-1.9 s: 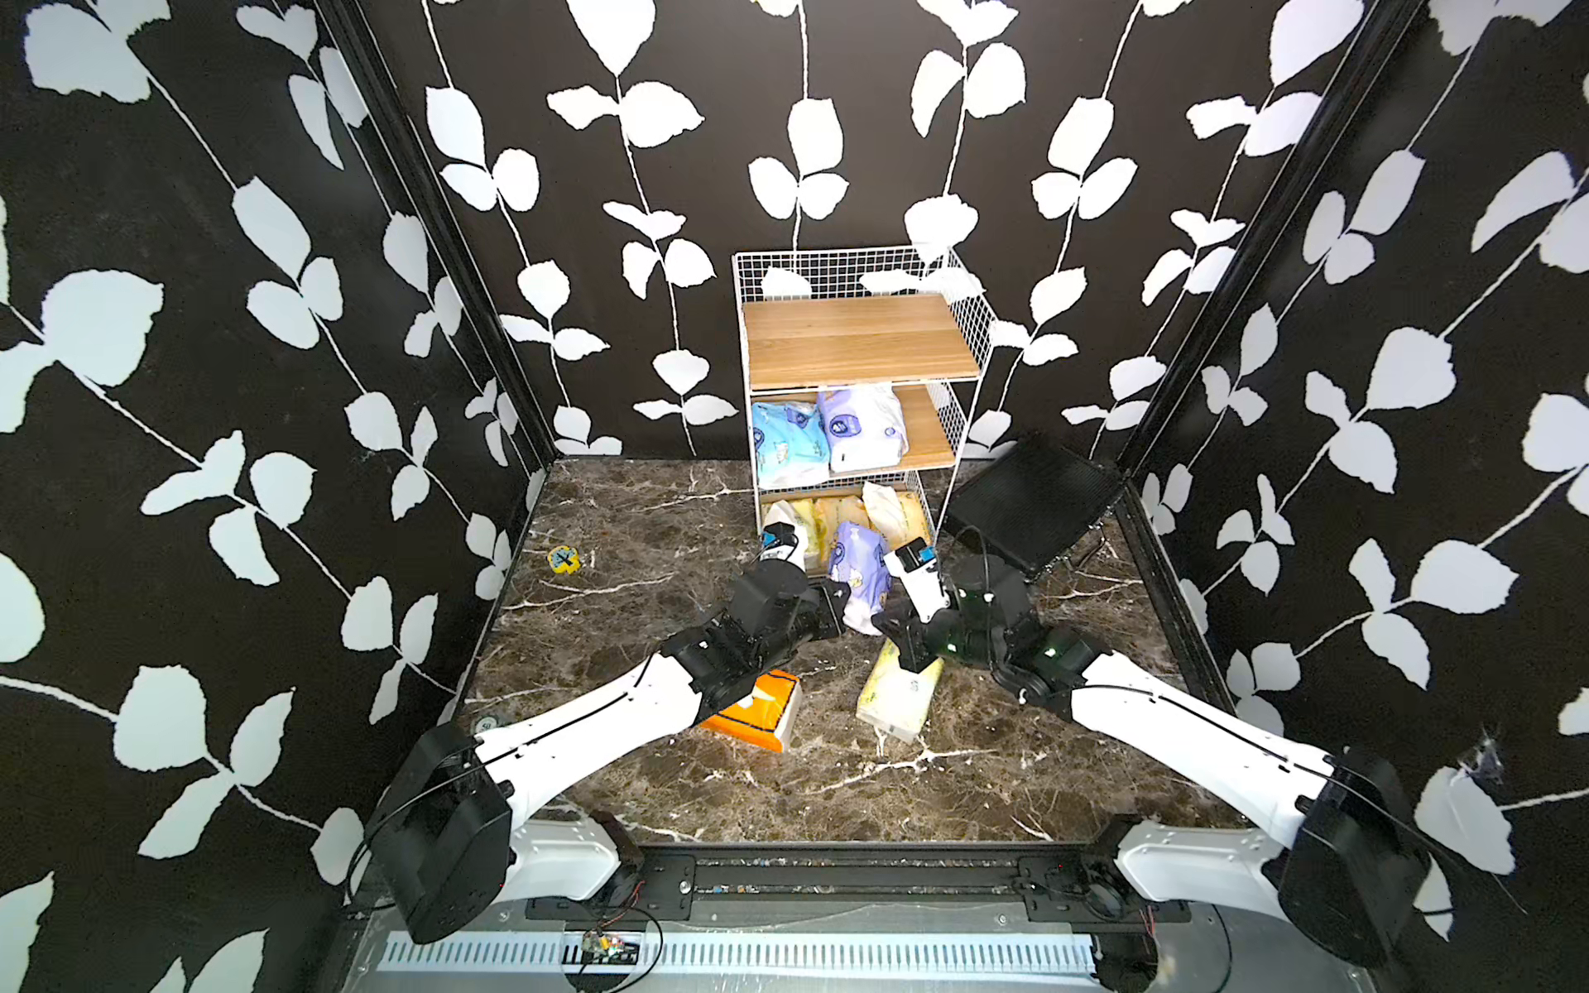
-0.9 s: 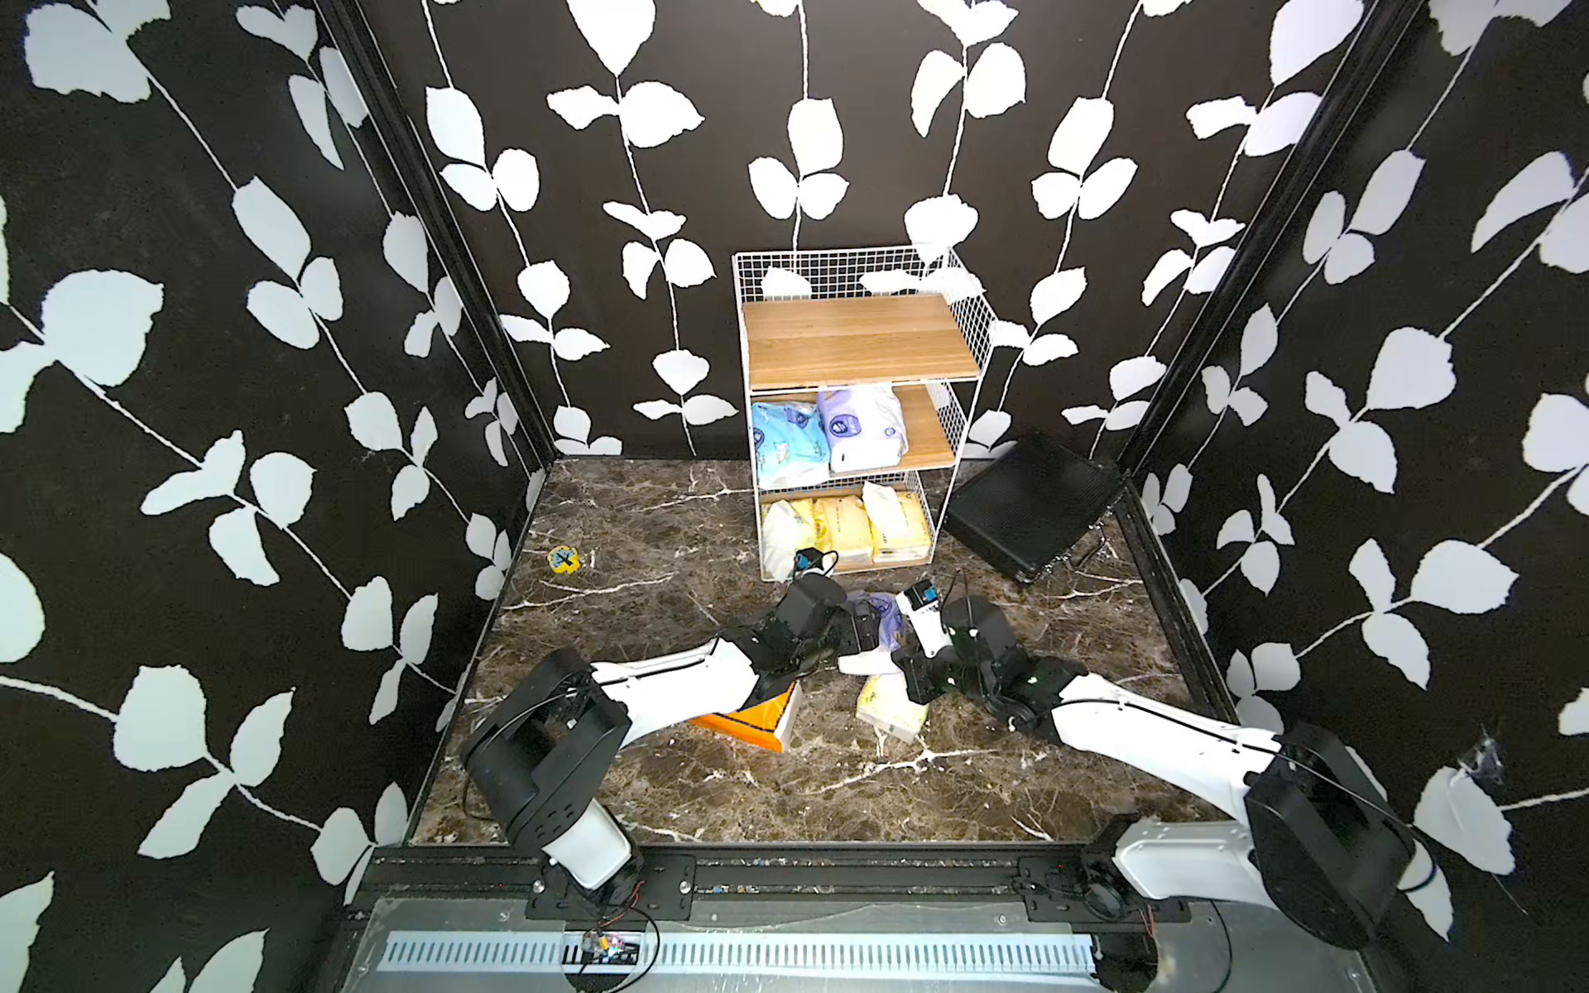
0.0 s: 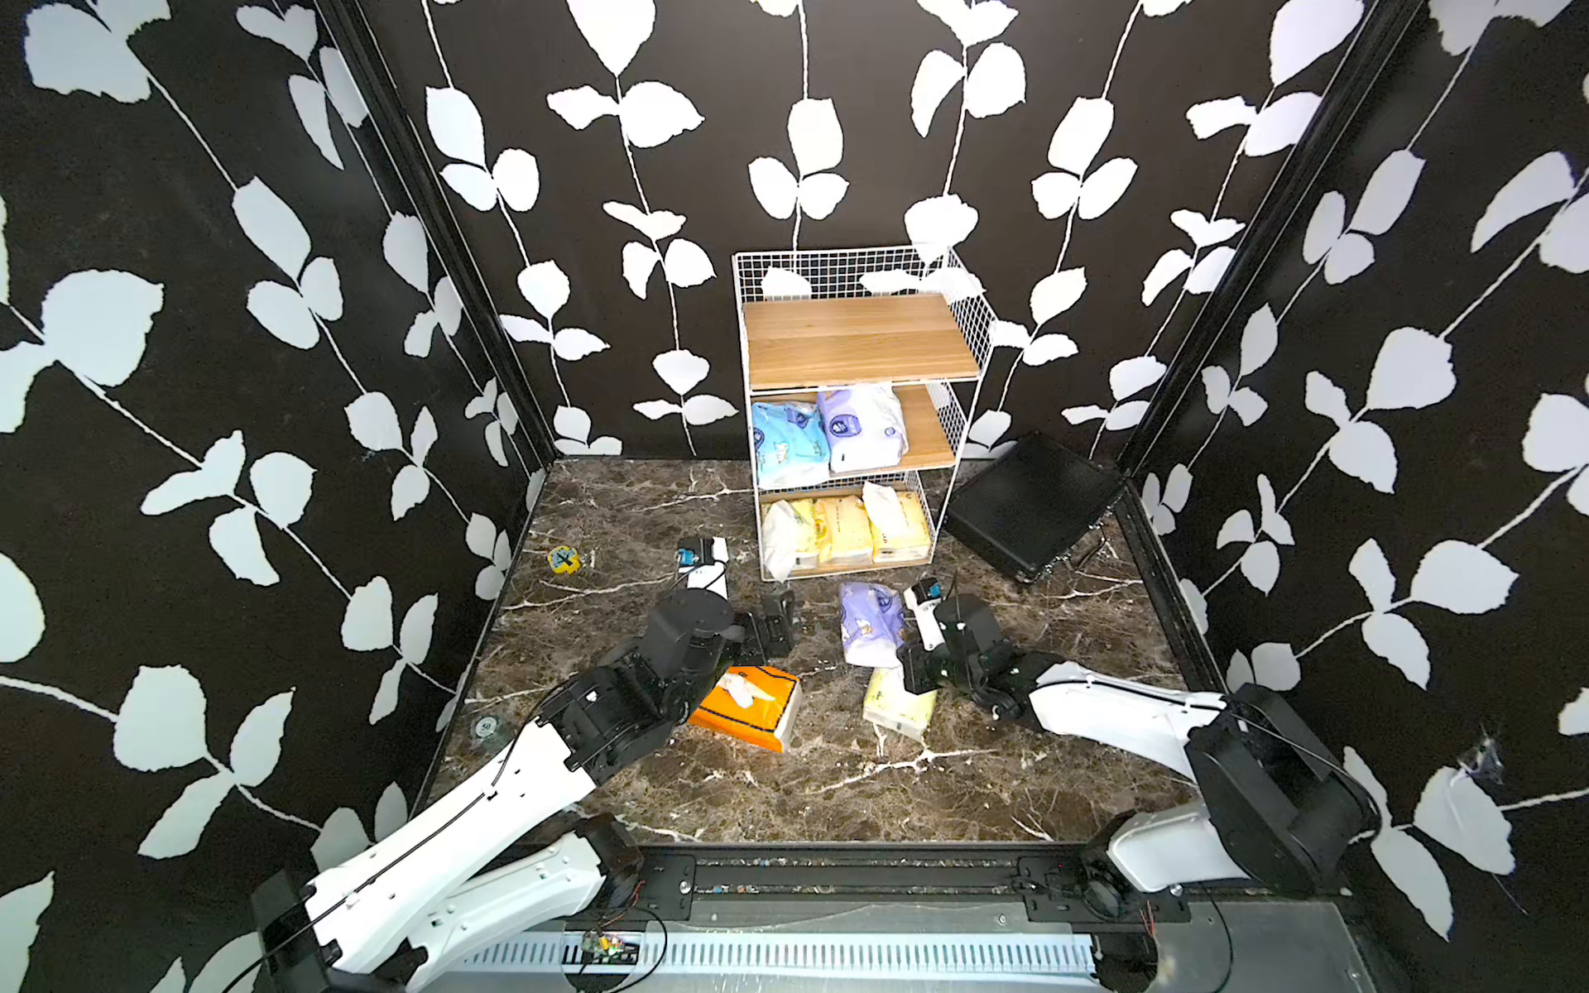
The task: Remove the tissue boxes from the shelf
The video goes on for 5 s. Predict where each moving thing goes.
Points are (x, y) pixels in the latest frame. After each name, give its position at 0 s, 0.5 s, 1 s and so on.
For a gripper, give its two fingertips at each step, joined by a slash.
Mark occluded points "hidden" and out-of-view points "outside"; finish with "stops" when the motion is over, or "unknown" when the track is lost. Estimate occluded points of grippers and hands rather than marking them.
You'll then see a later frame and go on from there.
small purple tissue pack: (871, 623) (920, 623) (912, 628) (918, 645) (931, 641) stops
pale yellow tissue pack: (904, 693) (941, 698) (944, 705) (967, 718) (989, 724) stops
robot's left gripper: (724, 599)/(791, 595) (715, 609)/(782, 604) (691, 622)/(757, 615) (705, 633)/(770, 628) (682, 609)/(752, 608) (649, 568)/(728, 584) (638, 527)/(709, 534) (676, 480)/(739, 488) (674, 489)/(739, 501) (688, 499)/(750, 514) (706, 501)/(767, 523)
robot's right gripper: (901, 653)/(902, 652) (951, 652)/(952, 652) (922, 661)/(924, 661) (947, 685)/(948, 685) (935, 664)/(973, 659) (867, 631)/(901, 625) (895, 653)/(932, 650) (911, 548)/(946, 547) (874, 443)/(914, 446) (850, 439)/(888, 441) (852, 440)/(890, 440)

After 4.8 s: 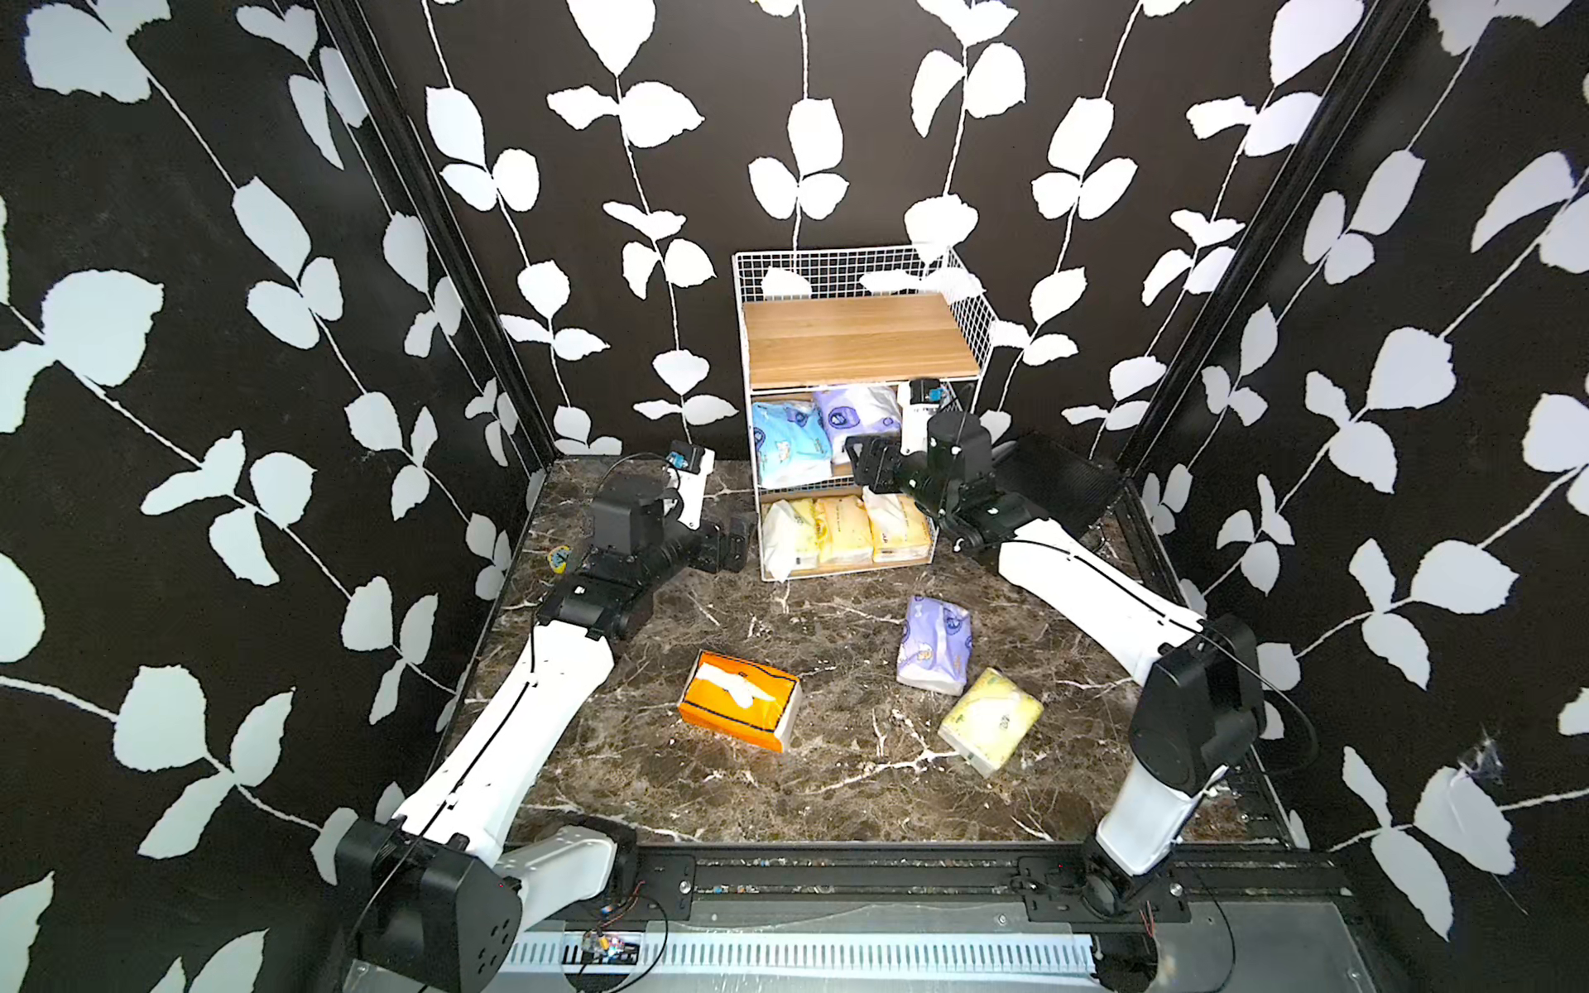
robot's right gripper: (849, 440)/(888, 441) (875, 432)/(918, 432) (876, 417)/(917, 420) (868, 406)/(904, 410) (863, 437)/(894, 440) (887, 444)/(888, 444) (894, 460)/(907, 460) (824, 475)/(859, 478) (807, 463)/(840, 470) (799, 456)/(831, 464) (790, 448)/(822, 454)

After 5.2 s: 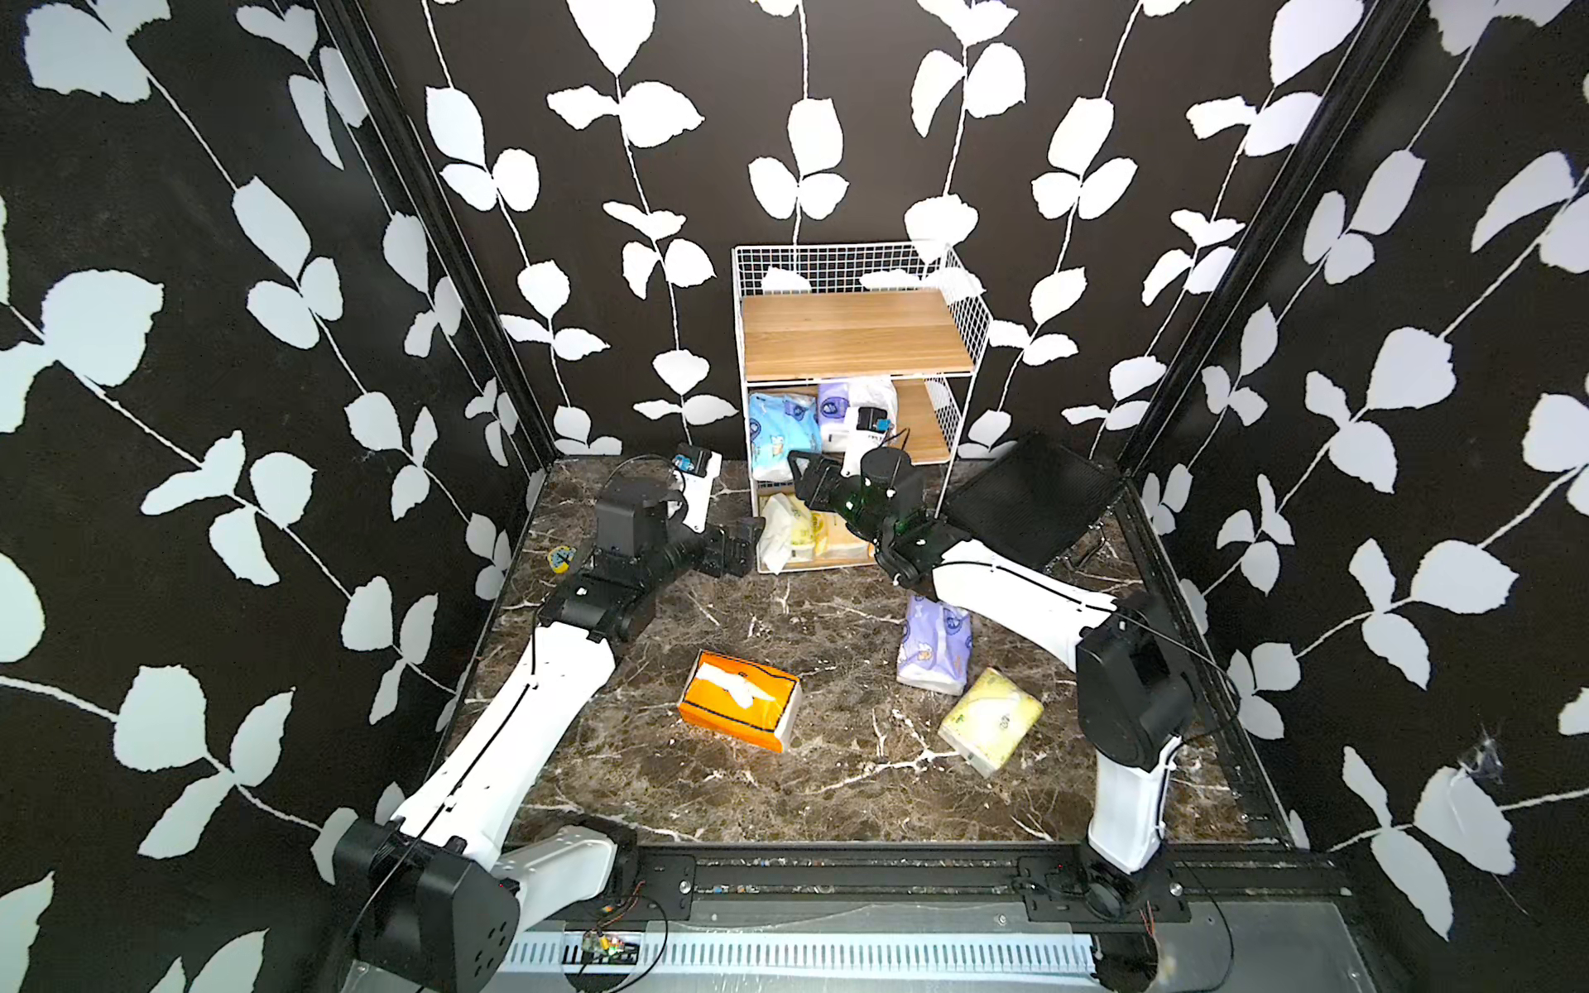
blue tissue pack: (785, 434) (789, 443) (819, 486) (832, 553) (807, 630) (787, 646) stops
robot's left gripper: (702, 503)/(762, 522) (690, 501)/(753, 518) (666, 494)/(733, 493) (653, 564)/(716, 557) (650, 584)/(713, 576) (649, 594)/(712, 585) (660, 597)/(720, 588) (695, 508)/(752, 500) (743, 434)/(797, 431) (783, 445)/(840, 450) (790, 453)/(846, 460)
robot's right gripper: (789, 455)/(814, 459) (804, 457)/(808, 457) (839, 483)/(843, 483) (868, 564)/(872, 562) (837, 647)/(840, 645) (814, 650)/(836, 630) (795, 646)/(818, 629) (825, 558)/(857, 540) (907, 526)/(939, 518) (947, 521)/(981, 519) (928, 471)/(963, 480)

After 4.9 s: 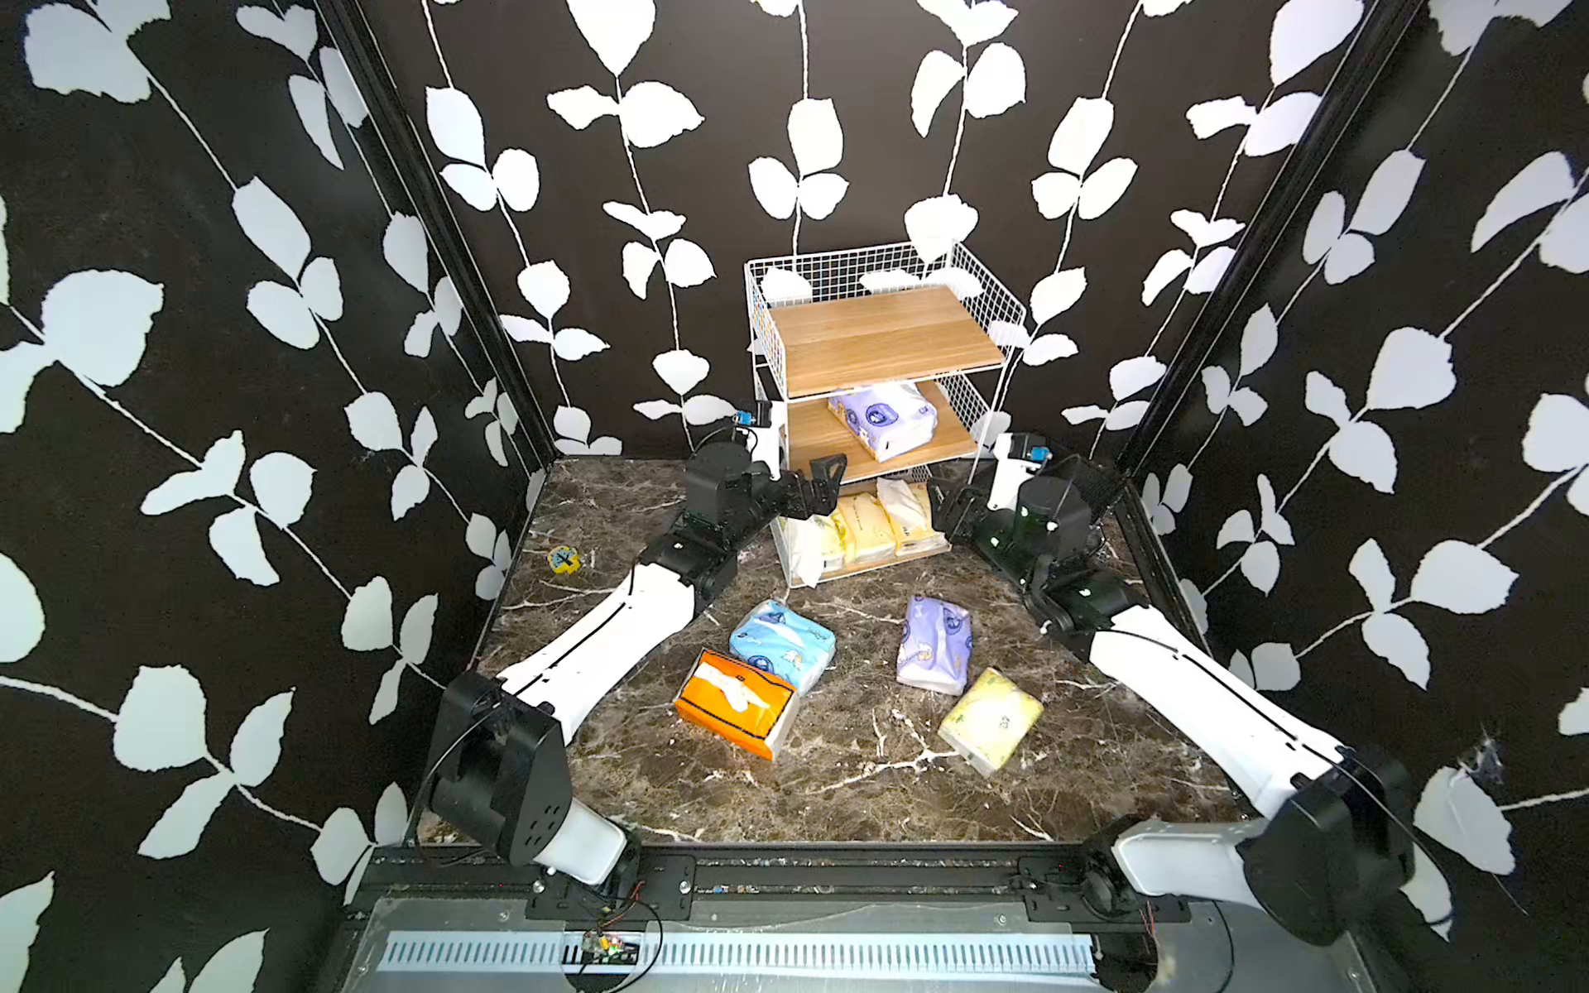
robot's left gripper: (790, 453)/(846, 460) (792, 453)/(848, 460) (796, 454)/(851, 461) (796, 454)/(852, 461) (796, 454)/(852, 460) (802, 473)/(858, 479) (768, 500)/(829, 504) (775, 530)/(831, 530) (792, 531)/(847, 530) (796, 532)/(850, 530) (826, 532)/(885, 528)
robot's right gripper: (930, 482)/(966, 489) (912, 428)/(944, 446) (901, 416)/(933, 436) (889, 418)/(915, 433) (914, 422)/(915, 423) (924, 434)/(937, 438) (927, 425)/(964, 436) (910, 436)/(948, 446) (900, 437)/(934, 448) (916, 434)/(918, 434) (956, 448)/(957, 448)

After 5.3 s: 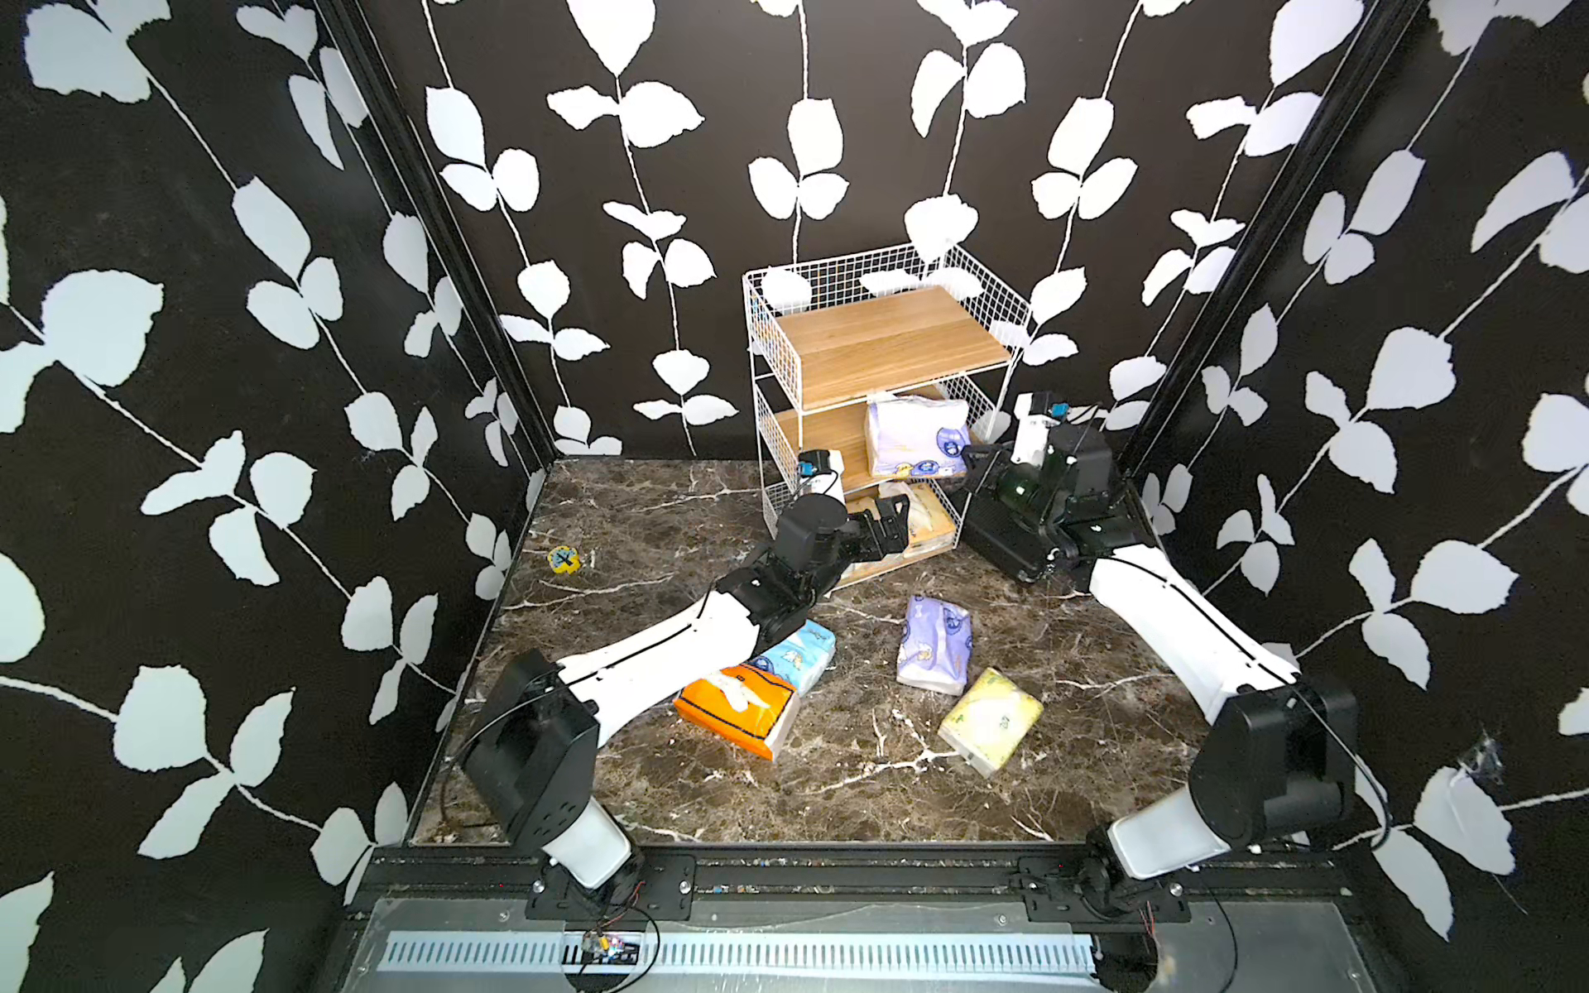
large white and lavender tissue pack: (916, 437) (919, 440) (924, 444) (934, 446) (922, 484) (904, 594) (895, 665) stops
yellow pack with white tissue: (822, 549) (822, 549) (822, 549) (822, 549) (822, 549) (822, 549) (822, 549) (822, 549) (822, 549) (813, 537) (799, 521)
robot's left gripper: (848, 507)/(906, 499) (883, 482)/(939, 472) (894, 477)/(939, 466) (914, 470)/(938, 464) (902, 497)/(926, 493) (857, 617)/(885, 621) (850, 679)/(895, 689) (824, 637)/(887, 656) (792, 554)/(857, 562) (767, 508)/(828, 505) (757, 500)/(816, 497)
robot's right gripper: (966, 450)/(967, 451) (965, 456)/(966, 457) (964, 469)/(965, 470) (967, 478)/(968, 479) (943, 502)/(968, 504) (972, 550)/(1007, 551) (971, 570)/(1005, 572) (964, 575)/(999, 575) (932, 592)/(964, 592) (895, 608)/(926, 609) (880, 596)/(911, 597)

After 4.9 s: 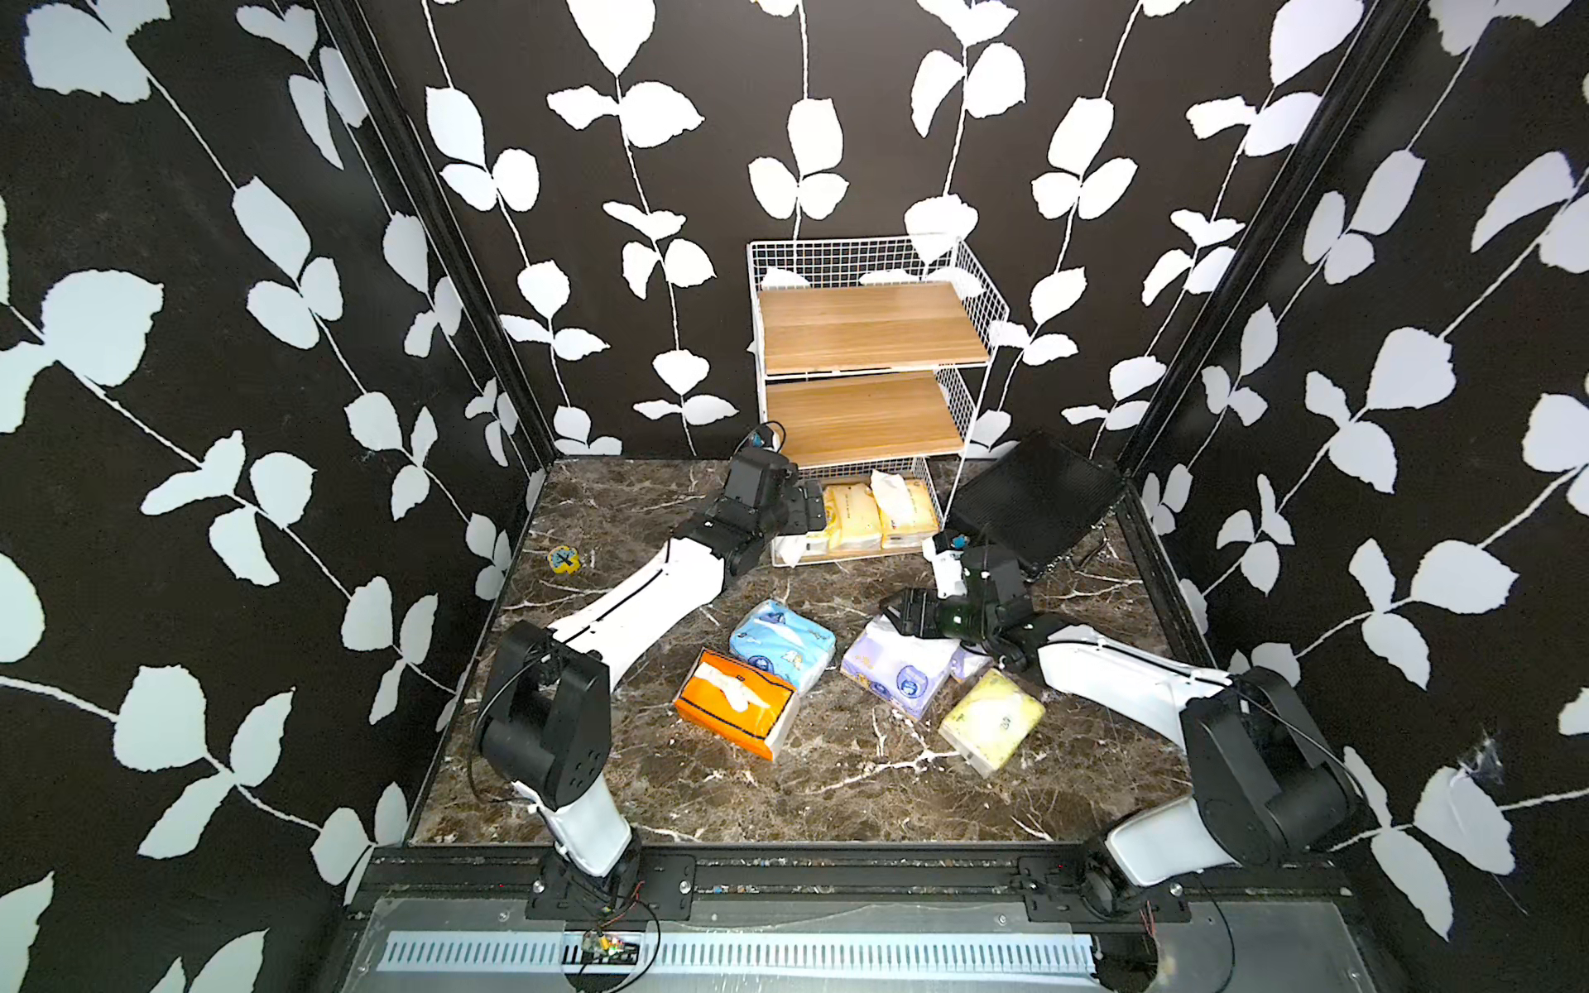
yellow pack with white tissue: (799, 521) (799, 521) (799, 521) (799, 521) (799, 521) (799, 521) (799, 521) (799, 521) (803, 549) (813, 587) (817, 613)
robot's left gripper: (760, 496)/(819, 493) (724, 477)/(792, 488) (694, 516)/(760, 541) (662, 480)/(725, 490) (668, 486)/(729, 495) (682, 486)/(743, 500) (684, 486)/(747, 503) stops
robot's right gripper: (880, 605)/(911, 606) (871, 552)/(912, 560) (837, 547)/(876, 561) (802, 541)/(840, 551) (801, 534)/(834, 542) (806, 518)/(834, 525) (804, 527)/(826, 533) (812, 530)/(817, 531) (818, 553)/(822, 554) (837, 602)/(841, 601) (841, 626)/(849, 623)

